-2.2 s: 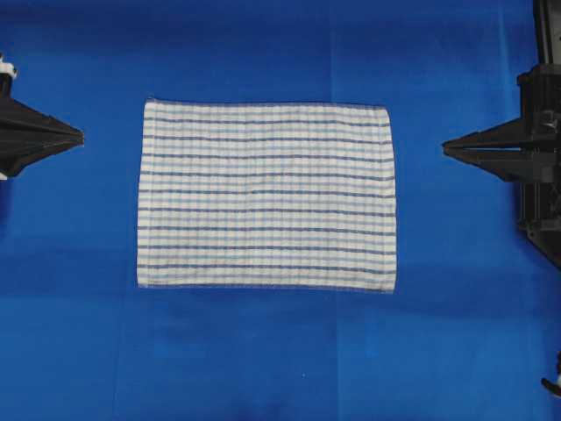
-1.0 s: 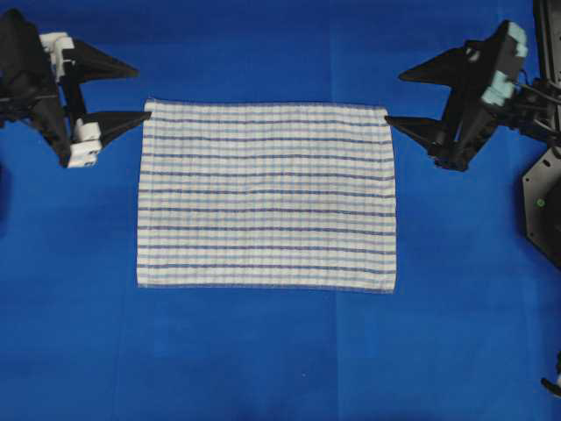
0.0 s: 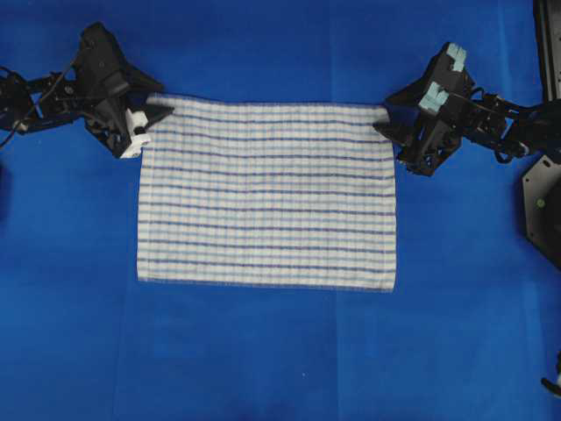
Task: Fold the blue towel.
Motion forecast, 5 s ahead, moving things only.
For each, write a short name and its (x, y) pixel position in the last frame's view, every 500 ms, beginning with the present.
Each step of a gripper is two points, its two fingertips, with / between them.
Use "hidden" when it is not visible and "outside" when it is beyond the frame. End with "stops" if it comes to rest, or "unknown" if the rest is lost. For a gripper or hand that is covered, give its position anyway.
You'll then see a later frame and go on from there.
blue and white striped towel: (266, 193) (267, 191) (268, 189) (268, 193) (267, 221) (267, 235) (267, 237) (266, 239) (266, 239) (266, 239) (267, 232)
robot's left gripper: (159, 93)/(169, 113) (165, 109)/(167, 114) (161, 106)/(163, 112) (161, 126)/(163, 132) (157, 183)/(157, 189) (154, 228)/(153, 234) (160, 237)/(159, 245) (167, 249)/(152, 302) (172, 196)/(167, 248) (162, 167)/(165, 213) (159, 192)/(159, 200)
robot's right gripper: (379, 126)/(391, 107) (382, 118)/(384, 115) (386, 106)/(388, 104) (384, 121)/(385, 118) (393, 173)/(394, 170) (395, 224)/(395, 221) (386, 250)/(389, 234) (391, 293)/(394, 246) (384, 248)/(391, 203) (379, 218)/(393, 177) (383, 203)/(386, 194)

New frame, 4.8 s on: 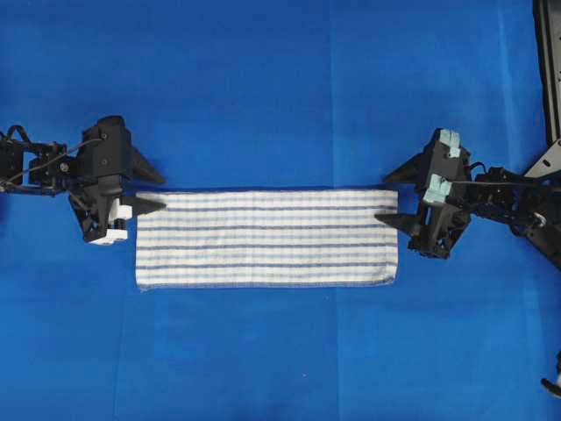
blue and white striped towel: (266, 239) (267, 223) (267, 208) (269, 195) (277, 189) (304, 187) (322, 184) (330, 181) (318, 185) (302, 191) (286, 196)
robot's left gripper: (160, 182)/(161, 206) (160, 194)/(160, 199) (161, 190)/(160, 195) (145, 187)/(144, 193) (203, 224)/(202, 230) (290, 272)/(290, 279) (348, 286)/(347, 292) (347, 281)/(346, 288) (320, 286)/(320, 292) (281, 283)/(281, 288) (268, 264)/(264, 318)
robot's right gripper: (379, 213)/(389, 184) (383, 199)/(384, 197) (385, 202)/(385, 200) (400, 204)/(400, 202) (374, 151)/(374, 149) (355, 75)/(356, 73) (333, 48)/(335, 46) (330, 50)/(331, 48) (308, 60)/(309, 58) (277, 71)/(278, 69) (249, 93)/(264, 63)

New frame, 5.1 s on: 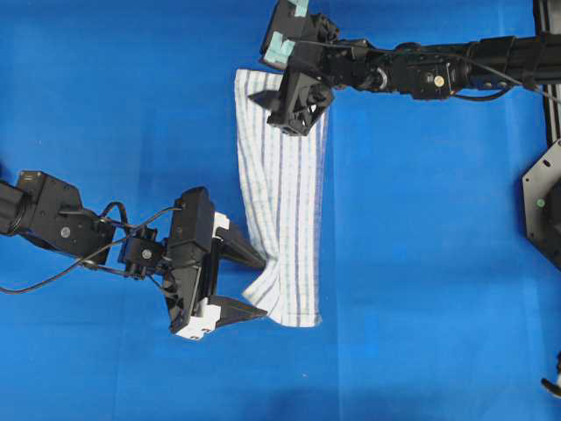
blue and white striped towel: (283, 197) (279, 198) (274, 199) (273, 199) (273, 199) (273, 198) (272, 195) (271, 190) (270, 187) (269, 205) (269, 232)
robot's left gripper: (266, 262)/(263, 319) (224, 268)/(215, 329) (229, 181)/(229, 240) (228, 106)/(238, 163) (231, 49)/(251, 97) (236, 55)/(256, 97) (248, 79)/(250, 83) (249, 78)/(251, 83) (247, 67)/(249, 72) (242, 104)/(243, 110) (246, 200)/(246, 206)
robot's right gripper: (246, 100)/(266, 58) (257, 95)/(279, 45) (309, 100)/(333, 49) (316, 101)/(340, 50) (308, 98)/(334, 53) (304, 104)/(331, 63) (313, 92)/(315, 88) (311, 85)/(313, 82) (308, 74)/(310, 70) (312, 109)/(313, 106) (310, 184)/(311, 180)

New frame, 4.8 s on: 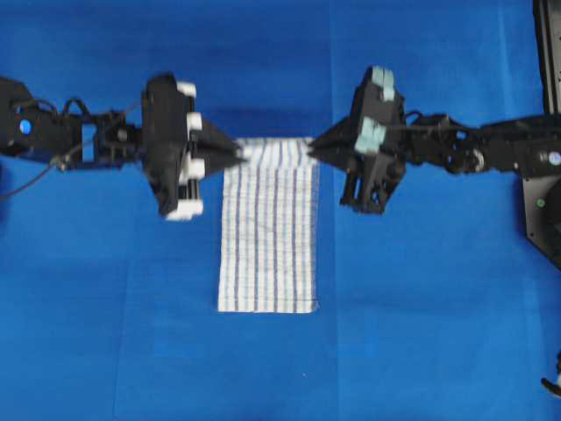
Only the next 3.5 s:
blue and white striped towel: (268, 226) (269, 240) (269, 247) (269, 250) (269, 251) stops
robot's left gripper: (247, 157)/(247, 163) (240, 236)/(240, 243) (239, 277)/(238, 283) (236, 291)/(235, 297) (237, 275)/(227, 327) (197, 250)/(184, 309) (131, 205)/(113, 267) (87, 172)/(74, 232)
robot's right gripper: (312, 154)/(313, 150) (310, 214)/(311, 210) (310, 248)/(311, 244) (307, 265)/(308, 261) (303, 301)/(315, 244) (344, 281)/(348, 218) (423, 240)/(422, 175) (435, 219)/(440, 161)

